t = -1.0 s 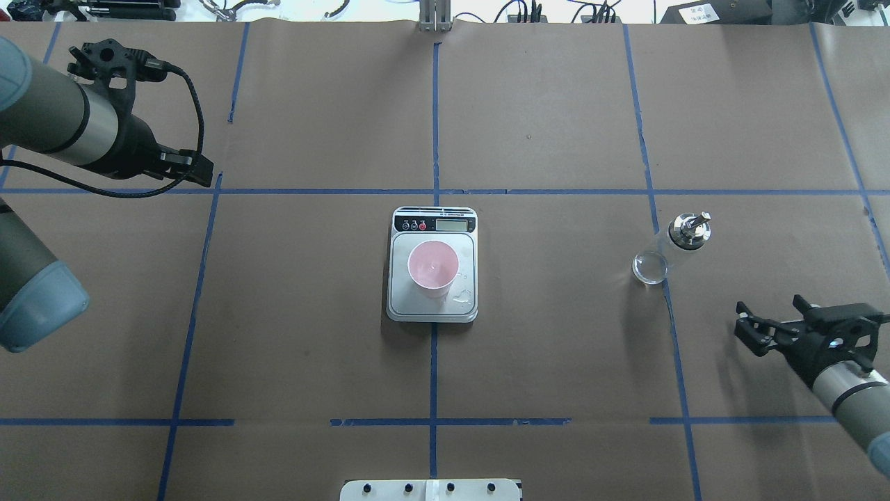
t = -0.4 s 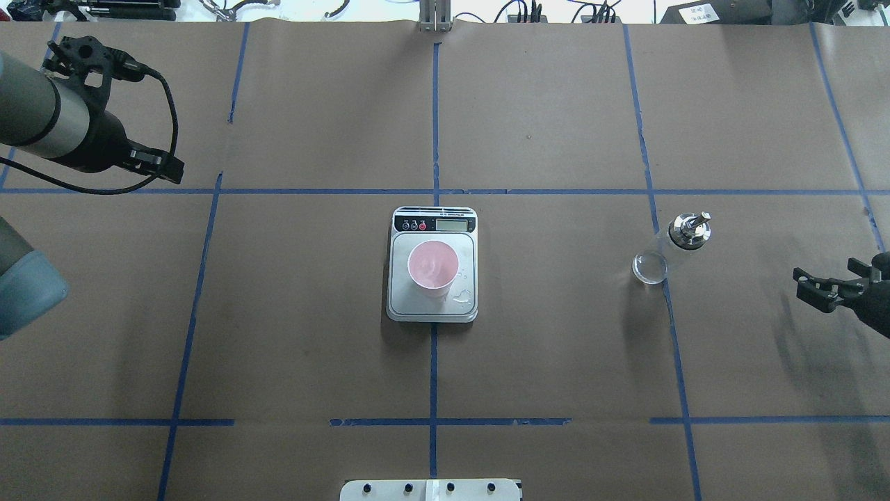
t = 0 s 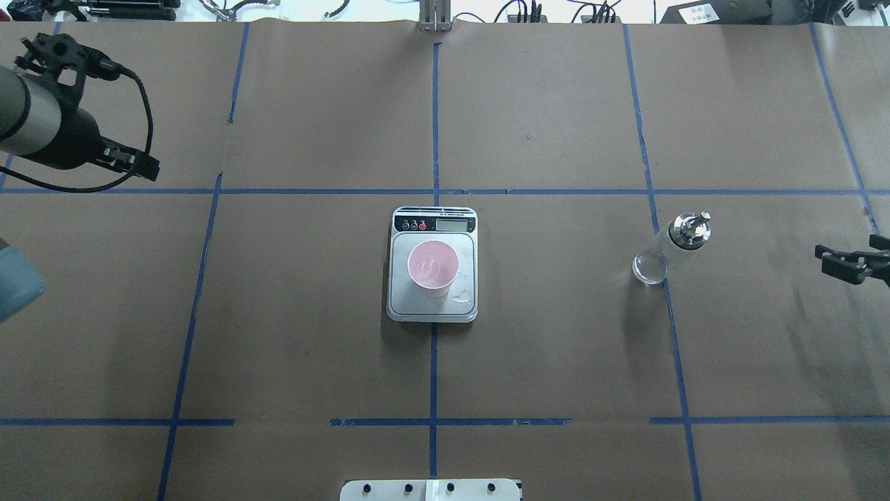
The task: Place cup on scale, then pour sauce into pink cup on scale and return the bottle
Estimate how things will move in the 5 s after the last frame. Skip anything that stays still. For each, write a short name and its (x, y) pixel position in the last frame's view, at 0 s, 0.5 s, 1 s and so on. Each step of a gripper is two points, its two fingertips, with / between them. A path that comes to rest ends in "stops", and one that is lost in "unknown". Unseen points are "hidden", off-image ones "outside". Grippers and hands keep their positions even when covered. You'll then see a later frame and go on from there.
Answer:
robot's left gripper: (79, 153)/(122, 167) outside outside outside outside outside outside outside stops
robot's right gripper: (841, 225)/outside outside outside outside outside outside outside stops

